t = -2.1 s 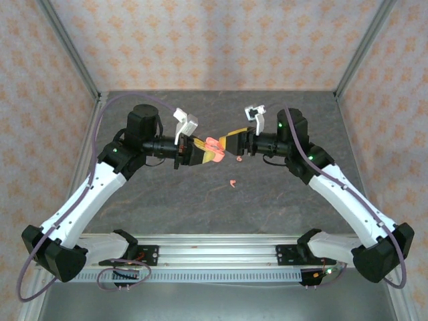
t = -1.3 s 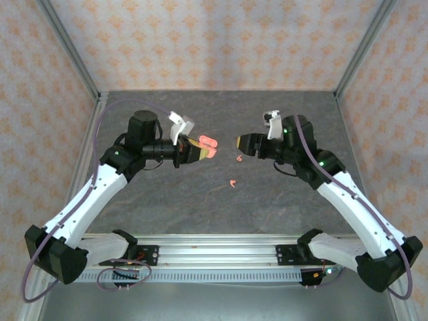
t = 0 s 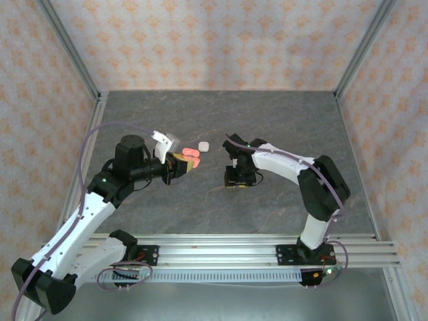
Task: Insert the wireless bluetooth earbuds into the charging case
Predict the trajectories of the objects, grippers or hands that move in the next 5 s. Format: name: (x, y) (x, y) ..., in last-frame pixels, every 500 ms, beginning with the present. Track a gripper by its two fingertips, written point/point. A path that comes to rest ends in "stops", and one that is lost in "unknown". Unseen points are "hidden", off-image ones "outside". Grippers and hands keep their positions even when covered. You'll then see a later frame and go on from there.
pink charging case: (191, 158) (190, 159) (189, 160) (189, 160) (189, 160) (189, 160) (190, 159) (191, 154) (198, 146) (209, 138) (211, 132)
pink earbud: hidden (233, 183) (233, 183) (233, 183) (233, 183) (233, 184) (232, 180) (231, 163) (229, 143) (229, 126) (220, 123)
robot's left gripper: (189, 160)/(191, 162) (188, 161)/(190, 163) (188, 163)/(190, 164) (188, 163)/(190, 165) (188, 163)/(190, 165) (188, 163)/(190, 165) (189, 163)/(190, 164) (189, 158)/(191, 160) (195, 148)/(197, 150) (208, 142)/(210, 144) (212, 133)/(214, 135)
robot's right gripper: (230, 186)/(240, 185) (228, 183)/(238, 183) (229, 184)/(238, 183) (228, 184)/(237, 184) (228, 183)/(236, 182) (229, 183)/(236, 183) (231, 182)/(235, 182) (232, 163)/(234, 163) (234, 139)/(235, 139) (234, 122)/(235, 122) (222, 119)/(223, 120)

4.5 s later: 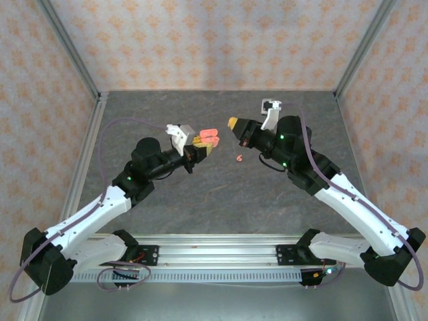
pink charging case: (209, 138) (211, 131) (211, 127) stops
pink earbud: (229, 124) (219, 123) (211, 125) (209, 128) (209, 126) (209, 125) (208, 126) (209, 128) stops
robot's left gripper: (208, 141)/(210, 143) (212, 132)/(214, 135) stops
robot's right gripper: (233, 121)/(234, 121) (221, 120)/(222, 120) (214, 123)/(215, 124) (212, 127)/(213, 127) (213, 126)/(214, 127) (213, 122)/(215, 123) (211, 126)/(212, 126) (211, 127)/(213, 128) (210, 127)/(214, 130) (212, 129)/(215, 130) (214, 131)/(217, 132)

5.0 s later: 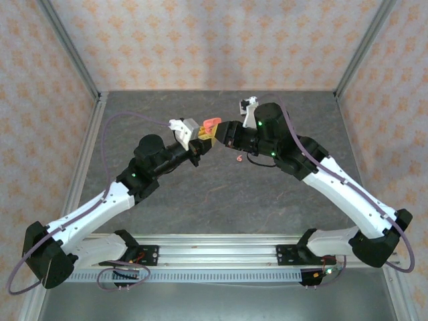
pink charging case: (212, 128) (212, 130) (213, 131) (213, 133) (213, 134) (210, 140) (202, 147) (191, 155) (190, 161) stops
pink earbud: (209, 130) (209, 132) (209, 134) (210, 135) (210, 136) (207, 141) (199, 149) (189, 158) (187, 162) stops
robot's left gripper: (212, 130)/(214, 133) (213, 133)/(215, 135) (213, 134)/(215, 137) (214, 136)/(216, 139) (214, 137)/(216, 140) (210, 140)/(212, 142) (201, 151)/(203, 153) (188, 159)/(190, 161) (189, 164)/(191, 166) stops
robot's right gripper: (214, 131)/(217, 132) (213, 131)/(216, 132) (213, 134)/(215, 135) (210, 135)/(216, 137) (213, 133)/(221, 136) (237, 120)/(246, 123) (241, 139)/(250, 141) (229, 143)/(234, 144) (232, 149)/(237, 149) (238, 159)/(243, 160) (241, 159)/(246, 160)

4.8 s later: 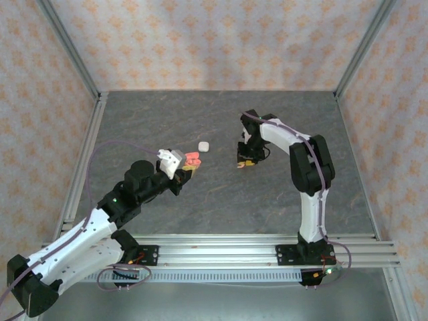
pink charging case: (192, 161) (192, 161) (193, 161) (193, 161) (193, 161) (193, 161) (193, 161) (193, 161) (194, 161) (201, 159) (207, 154)
pink earbud: (190, 162) (190, 162) (191, 162) (191, 162) (191, 162) (191, 162) (191, 162) (191, 162) (192, 162) (199, 160) (205, 155)
pink earbud: (241, 165) (241, 165) (241, 165) (240, 165) (238, 165) (237, 165) (237, 165) (238, 165) (239, 164) hidden (237, 146)
robot's left gripper: (191, 163)/(193, 166) (192, 163)/(194, 166) (192, 163)/(194, 166) (192, 163)/(194, 165) (192, 163)/(194, 165) (192, 163)/(195, 166) (192, 163)/(195, 166) (192, 164)/(194, 166) (193, 164)/(195, 166) (200, 162)/(202, 164) (206, 157)/(208, 160)
robot's right gripper: (241, 163)/(247, 164) (244, 164)/(250, 166) (239, 162)/(245, 164) (239, 160)/(244, 163) (237, 159)/(243, 161) (239, 160)/(245, 163) (238, 161)/(243, 164) (237, 163)/(241, 165) (241, 160)/(244, 160) (244, 147)/(245, 147) (241, 145)/(242, 145)

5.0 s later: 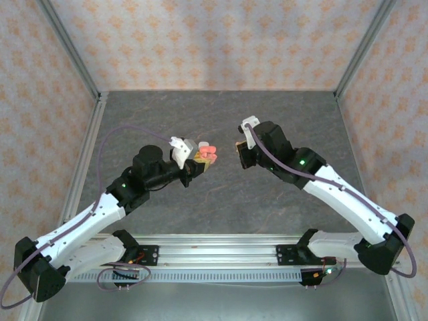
pink charging case: (207, 154) (209, 153) (212, 151) (214, 151) (216, 152) (219, 153) (220, 153) (218, 151) (216, 148) (215, 144) (215, 144)
pink earbud: (205, 155) (206, 154) (209, 152) (210, 151) (212, 152) (215, 154) (216, 154) (214, 152) (212, 149) (211, 144) (211, 144)
pink earbud: (237, 146) (227, 147) (221, 149) (220, 151) (221, 154) (222, 156) (224, 156) (223, 153) (221, 150) (220, 145) (219, 145)
robot's left gripper: (206, 157)/(208, 160) (208, 156)/(210, 158) (211, 154)/(213, 156) (213, 152)/(215, 155) (215, 155)/(216, 157) (217, 158)/(219, 161) (219, 158)/(220, 160) (218, 153)/(219, 156) (215, 151)/(216, 154) (214, 146)/(216, 149) (214, 146)/(215, 149)
robot's right gripper: (241, 145)/(242, 145) (232, 145)/(232, 144) (224, 146)/(225, 146) (223, 147)/(224, 146) (223, 153)/(225, 151) (223, 159)/(227, 153) (222, 163)/(227, 153) (221, 160)/(231, 145) (228, 136)/(240, 128) (223, 129)/(232, 131) (214, 122)/(217, 128)

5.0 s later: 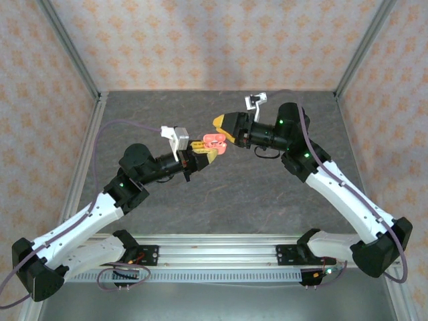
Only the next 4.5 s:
pink charging case: (215, 144) (212, 148) (210, 152) (208, 160) (221, 166) (250, 158) (270, 154) (277, 154) stops
robot's left gripper: (214, 146)/(215, 149) (211, 147)/(213, 150) (209, 150)/(211, 152) (205, 160)/(207, 162) (214, 169)/(216, 170) (247, 163)/(250, 163) (270, 152)/(272, 152) (272, 153)/(280, 153) (241, 128)/(263, 133) (157, 121)/(183, 125)
robot's right gripper: (214, 123)/(217, 128) (215, 129)/(217, 133) (231, 137)/(238, 139) (251, 156)/(269, 157) (280, 161)/(301, 169) (296, 158)/(317, 170) (295, 160)/(317, 171) (296, 161)/(318, 173) (300, 154)/(322, 167) (299, 151)/(322, 162)

